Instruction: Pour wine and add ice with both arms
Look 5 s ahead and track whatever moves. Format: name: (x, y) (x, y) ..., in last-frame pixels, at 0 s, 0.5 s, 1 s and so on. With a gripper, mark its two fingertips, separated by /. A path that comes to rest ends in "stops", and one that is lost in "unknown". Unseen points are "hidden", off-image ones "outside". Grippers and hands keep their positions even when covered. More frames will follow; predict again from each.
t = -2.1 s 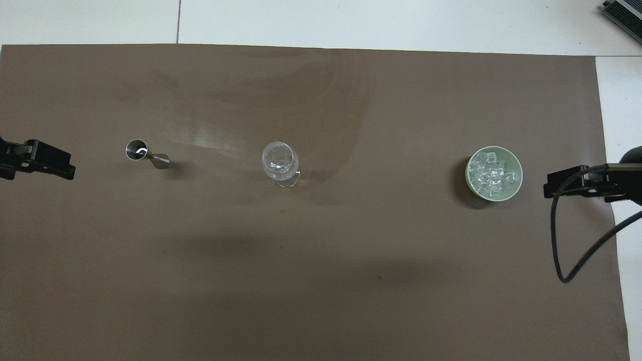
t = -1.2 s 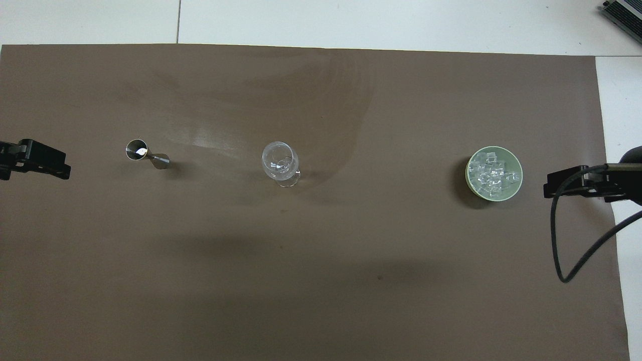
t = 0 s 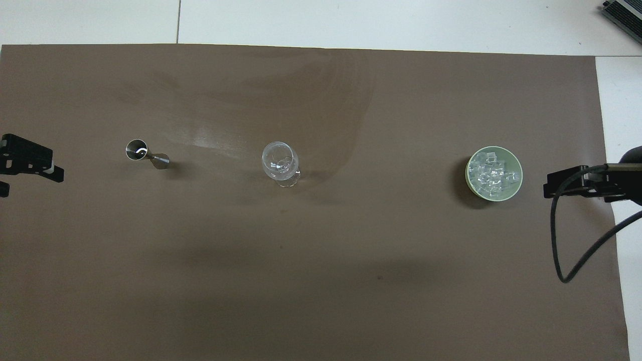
robot's left gripper: (57, 175)/(7, 190) (47, 169)/(0, 191) (39, 165)/(0, 192) (39, 165)/(1, 192) (33, 159)/(1, 189) (32, 159)/(1, 190) (34, 166)/(5, 199) (33, 166)/(7, 209) (41, 162)/(25, 206) (63, 153)/(54, 195) (87, 150)/(81, 189)

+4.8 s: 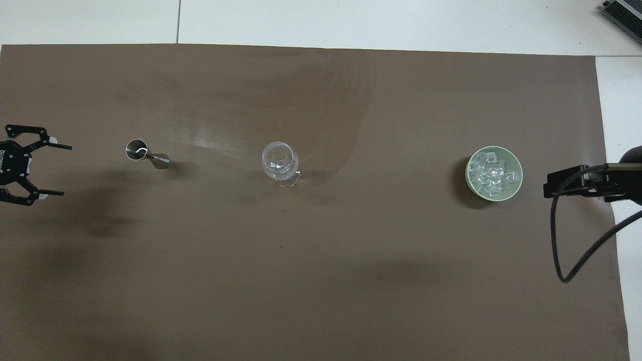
robot's left gripper: (75, 150)/(68, 191) (98, 147)/(94, 184) (113, 145)/(110, 181) (123, 137)/(122, 172) (130, 136)/(130, 171) (143, 135)/(142, 170) (145, 136)/(143, 171) (147, 138)/(145, 172) (149, 138)/(147, 172) (153, 140)/(151, 171) (155, 142)/(152, 171)

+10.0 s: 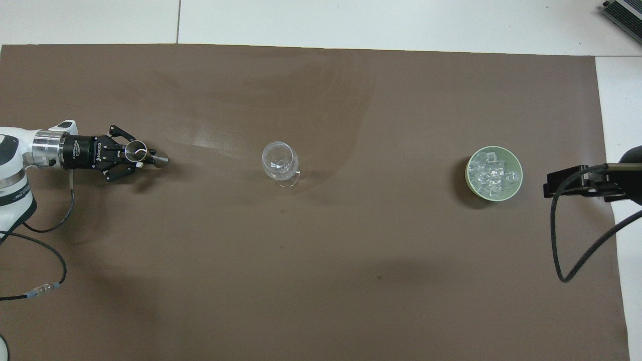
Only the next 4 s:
steel jigger: (145, 154) (148, 151) (150, 148) (161, 138) (185, 124) (207, 116) (214, 115) (226, 115) (233, 115)
robot's left gripper: (154, 151)/(154, 160) (157, 148)/(156, 157) (162, 140)/(162, 148) (178, 127)/(178, 137) (201, 119)/(201, 128) (216, 114)/(216, 123) (226, 114)/(227, 124) (239, 116)/(241, 126) (235, 116)/(237, 126)

